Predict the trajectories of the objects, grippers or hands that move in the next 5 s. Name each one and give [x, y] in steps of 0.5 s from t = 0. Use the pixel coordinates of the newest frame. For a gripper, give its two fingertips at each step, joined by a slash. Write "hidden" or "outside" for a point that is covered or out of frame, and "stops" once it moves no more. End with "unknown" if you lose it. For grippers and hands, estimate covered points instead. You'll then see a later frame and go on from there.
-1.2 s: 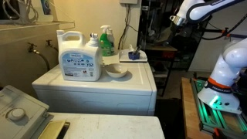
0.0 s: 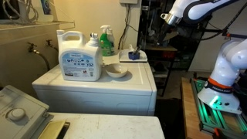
blue cup with metal tools: [134, 55] [134, 55] [134, 55] [134, 55] [134, 55] [134, 55] [133, 55] [132, 56] [131, 56] [129, 54] [128, 54]
gripper: [157, 43]/[156, 47] [145, 42]/[140, 46] [138, 41]/[130, 43] [133, 36]/[126, 40] [130, 43]/[123, 46] [133, 50]/[125, 53] [131, 54]/[125, 57] [130, 56]/[126, 58] [127, 58]/[126, 58] [124, 55]/[123, 56] [124, 56]/[123, 56]

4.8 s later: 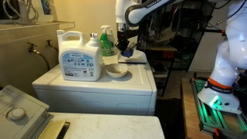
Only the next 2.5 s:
blue cup with metal tools: [127, 52] [130, 56] [129, 60] [125, 62] [120, 64] [116, 65]
gripper: [123, 54]/[122, 54] [126, 59]/[126, 59] [128, 63]/[128, 64] [125, 66]/[125, 67] [118, 69]/[118, 69] [117, 69]/[117, 71]

